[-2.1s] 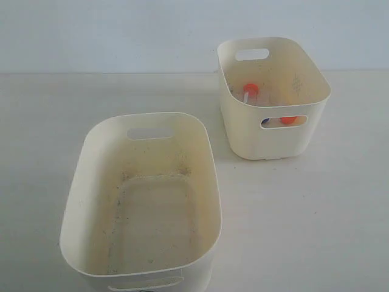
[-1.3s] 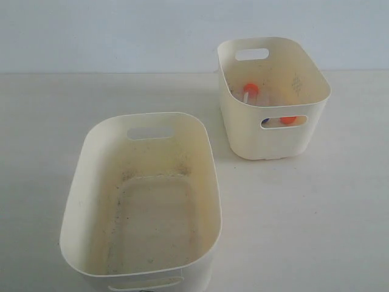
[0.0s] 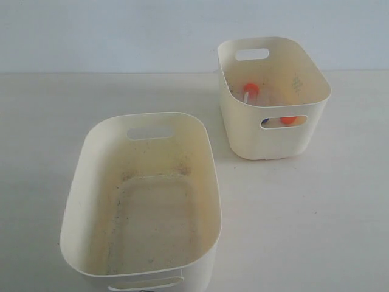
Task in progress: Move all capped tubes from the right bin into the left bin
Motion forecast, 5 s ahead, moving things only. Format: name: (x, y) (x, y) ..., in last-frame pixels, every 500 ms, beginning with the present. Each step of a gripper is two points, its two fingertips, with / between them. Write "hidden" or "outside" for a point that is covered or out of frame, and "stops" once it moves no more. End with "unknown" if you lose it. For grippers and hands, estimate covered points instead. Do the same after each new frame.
robot's right gripper: outside outside outside (315, 21)/(315, 21) (260, 17)/(260, 17) (250, 59)/(250, 59) (250, 74)/(250, 74) (252, 89)/(252, 89) (243, 95)/(267, 94) (244, 102)/(267, 103) (242, 105)/(265, 107)

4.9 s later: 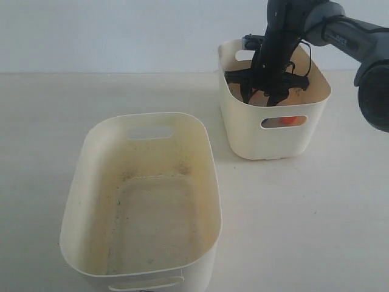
clear tube with blue cap: (265, 108) (265, 97) (266, 86) (266, 80) hidden (162, 172) (162, 230) (142, 262) (137, 266) stops
clear tube with orange cap: (250, 100) (247, 100) (245, 100) (243, 100) (242, 100) hidden hidden (242, 100) stops
robot's right gripper: (242, 106)/(264, 107) (248, 108)/(266, 108) (249, 109)/(265, 109) (256, 41)/(275, 41) outside (147, 193)/(173, 178) (173, 161)/(174, 160) (259, 40)/(259, 40) (291, 13)/(291, 13) (256, 48)/(256, 48) (260, 78)/(260, 78)

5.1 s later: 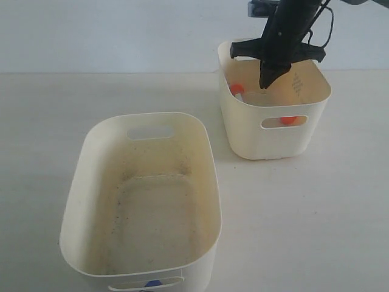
clear tube with orange cap: (242, 100) (242, 100) (242, 100) (241, 100) (242, 102) (249, 90) (239, 84) (198, 119) (161, 164) (150, 225) (148, 240)
robot's right gripper: (257, 82)/(258, 82) (255, 98)/(255, 98) (253, 103)/(254, 103) (230, 105)/(263, 108) (237, 110)/(256, 112) (243, 114)/(258, 115) (255, 55)/(272, 55) (234, 56)/(255, 56) (161, 169)/(182, 156) (182, 147)/(183, 147) (236, 96)/(236, 96)

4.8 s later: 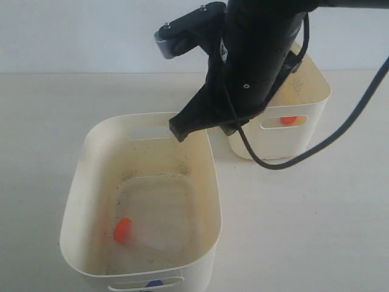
robot's right gripper: (218, 126)/(218, 126) (272, 35)/(272, 34) (273, 28)/(274, 28) (252, 67)/(252, 67) (252, 67)/(252, 67) (251, 66)/(251, 66) (243, 95)/(244, 95) (242, 104)/(244, 104) (222, 101)/(263, 108) (220, 110)/(260, 116) (220, 111)/(260, 116)

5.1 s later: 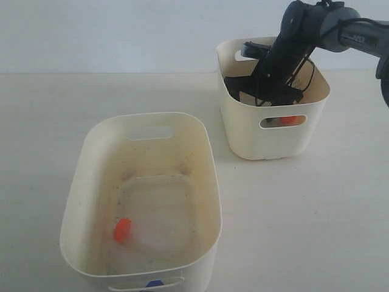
clear tube with orange cap: (148, 240) (148, 240) (148, 240) (148, 240) (148, 240) (140, 245) stops
clear tube with blue cap: hidden hidden (246, 74) (200, 86) (150, 109) (162, 186) (160, 179) stops
robot's right gripper: (223, 110)/(259, 116) (233, 114)/(248, 116) (233, 98)/(250, 100) (201, 63)/(222, 64) (138, 128)/(161, 116) (165, 119)/(167, 118) (234, 27)/(235, 26) (251, 61)/(252, 61) (265, 77)/(266, 76) (265, 77)/(266, 76) (263, 92)/(264, 92)

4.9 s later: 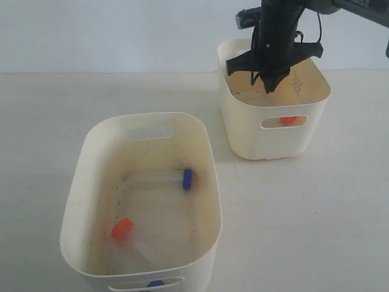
clear tube with orange cap: (283, 110) (283, 110) (283, 110) (283, 110) (283, 110) (283, 110) hidden hidden (278, 61) (222, 14) (137, 71)
robot's right gripper: (263, 86)/(264, 86) (262, 97)/(263, 96) (264, 108)/(265, 107) (242, 116)/(288, 103) (246, 115)/(292, 100) (246, 124)/(290, 110) (239, 114)/(281, 106) (250, 113)/(266, 110) (261, 88)/(280, 84) (207, 8)/(230, 12) (96, 68)/(127, 64)

